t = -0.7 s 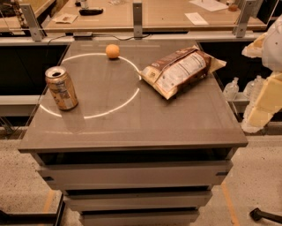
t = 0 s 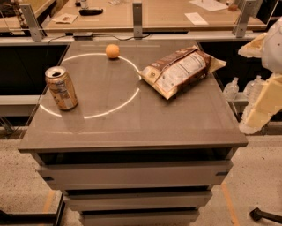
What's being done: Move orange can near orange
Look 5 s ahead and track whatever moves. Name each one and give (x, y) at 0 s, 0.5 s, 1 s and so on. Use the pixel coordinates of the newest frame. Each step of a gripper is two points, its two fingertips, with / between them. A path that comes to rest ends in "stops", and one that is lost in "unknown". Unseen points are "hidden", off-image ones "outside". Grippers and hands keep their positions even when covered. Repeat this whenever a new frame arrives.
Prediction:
robot gripper: (244, 129)/(240, 52) (229, 127)/(233, 49) (215, 124)/(226, 47) (193, 123)/(208, 52) (182, 123)/(193, 51) (149, 133)/(163, 68) (114, 143)/(130, 85) (91, 140)/(112, 85) (77, 133)/(102, 83) (66, 127)/(92, 81) (56, 123)/(82, 78)

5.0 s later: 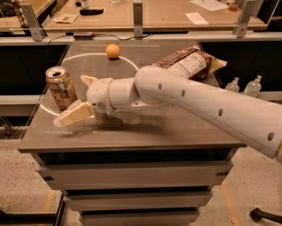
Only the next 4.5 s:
orange soda can: (62, 88) (62, 88) (67, 86) (74, 82) (82, 79) (96, 65) (103, 59) (106, 56) (107, 55) (109, 53)
robot gripper: (56, 123)/(82, 78) (48, 116)/(71, 77) (53, 107)/(72, 74) (65, 98)/(80, 71) (77, 88)/(88, 68) (91, 75)/(101, 52) (99, 70)/(108, 46) (103, 68)/(111, 44) (103, 65)/(111, 43) (104, 62)/(113, 42)

